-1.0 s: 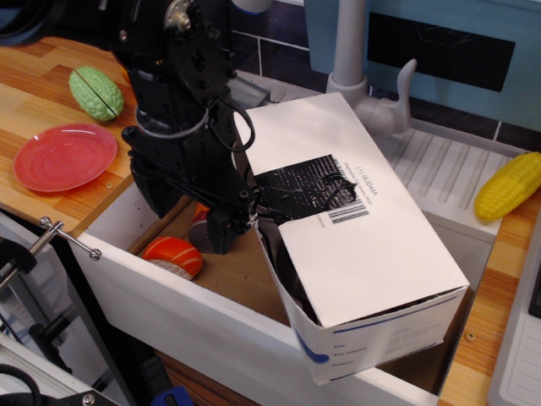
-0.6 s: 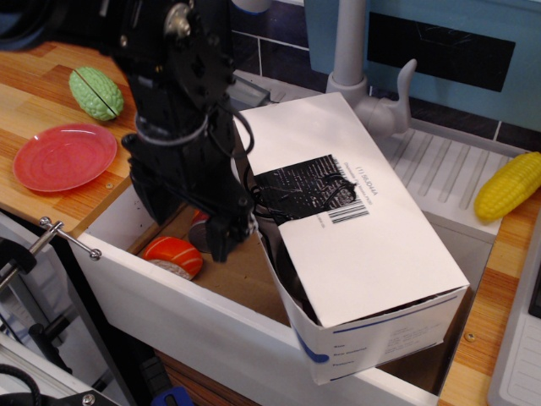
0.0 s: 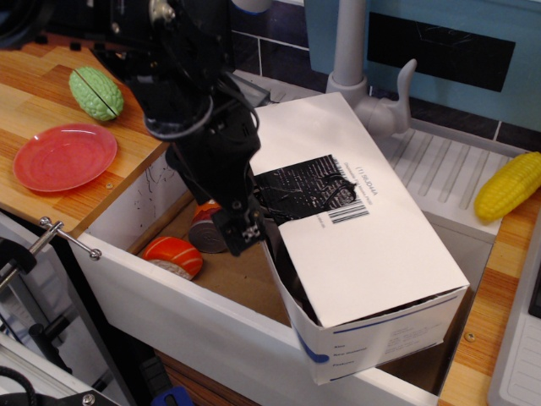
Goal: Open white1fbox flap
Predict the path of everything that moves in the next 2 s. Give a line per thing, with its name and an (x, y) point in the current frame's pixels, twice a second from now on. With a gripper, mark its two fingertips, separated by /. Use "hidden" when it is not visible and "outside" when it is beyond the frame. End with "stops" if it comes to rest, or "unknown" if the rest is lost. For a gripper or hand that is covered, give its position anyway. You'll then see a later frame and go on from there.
white box flap with black tape: (345, 206) (352, 203) (372, 191) (402, 173) (438, 148)
black robot gripper: (201, 204)/(237, 254) (220, 193)/(255, 242) (239, 174)/(274, 223) (269, 121)/(309, 177) (333, 63)/(378, 123)

